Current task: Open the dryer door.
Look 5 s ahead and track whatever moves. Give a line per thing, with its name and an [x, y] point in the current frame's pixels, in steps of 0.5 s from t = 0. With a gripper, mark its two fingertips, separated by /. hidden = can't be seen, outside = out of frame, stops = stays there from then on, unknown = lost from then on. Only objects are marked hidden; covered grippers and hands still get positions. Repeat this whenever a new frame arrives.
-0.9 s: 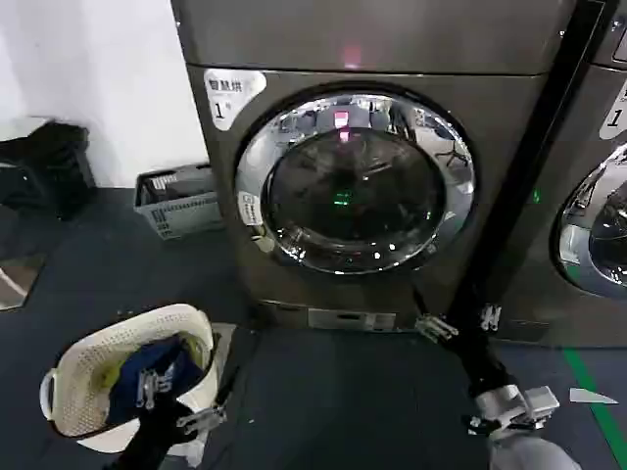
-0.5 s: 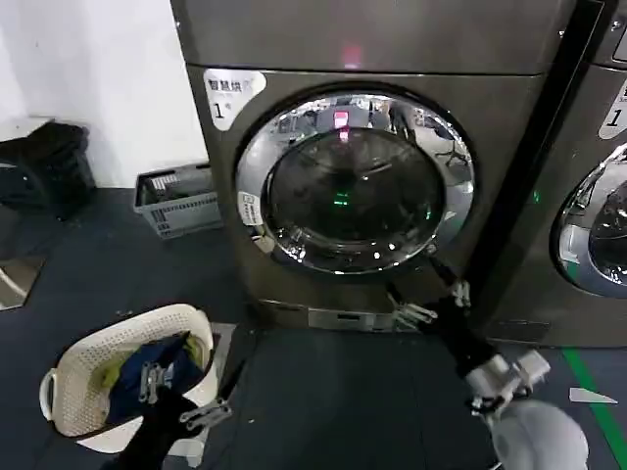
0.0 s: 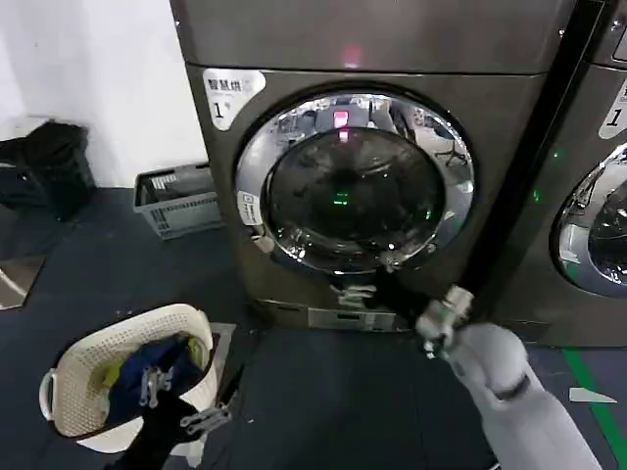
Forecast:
round chrome and glass dryer door: [355, 183] [355, 183] [355, 183] [354, 184] [353, 192] [353, 207] [361, 227] [370, 248] [381, 258] [411, 274] [454, 295]
left gripper: [187, 338]/[244, 364] [186, 345]/[244, 369] [190, 349]/[248, 373] [186, 348]/[243, 370] [165, 340]/[219, 355] [148, 303]/[193, 315] [176, 277]/[214, 294] [215, 253]/[246, 276] [273, 260]/[297, 290] [329, 275]/[349, 313] [382, 296]/[401, 343]
right gripper: [317, 274]/[359, 243] [268, 256]/[302, 222] [250, 243]/[279, 212] [239, 248]/[265, 215] [233, 270]/[258, 231] [244, 307]/[262, 255] [277, 357]/[285, 293] [315, 409]/[313, 336] [422, 356]/[423, 295] outside outside

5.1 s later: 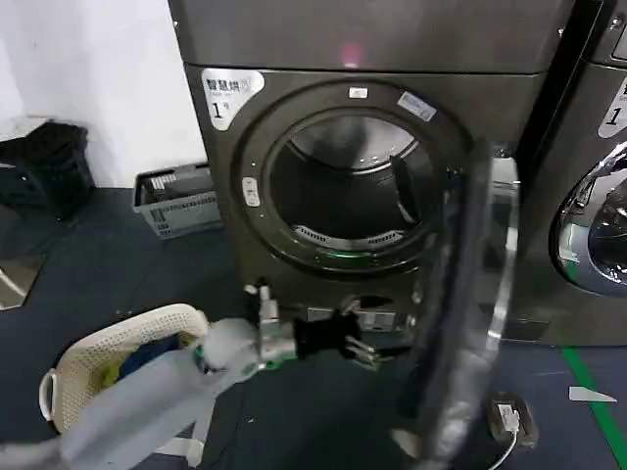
round chrome and glass dryer door: [462, 299] [514, 289] [565, 279] [585, 267] [584, 253] stops
left gripper: [393, 301]/[411, 349] [454, 294]/[478, 342] [515, 287]/[545, 336] [547, 277]/[580, 327] [559, 265]/[593, 316] [504, 272]/[532, 328] [405, 292]/[423, 357] [306, 311]/[314, 385] [199, 336]/[192, 405] [132, 342]/[119, 397] [109, 340]/[94, 392]

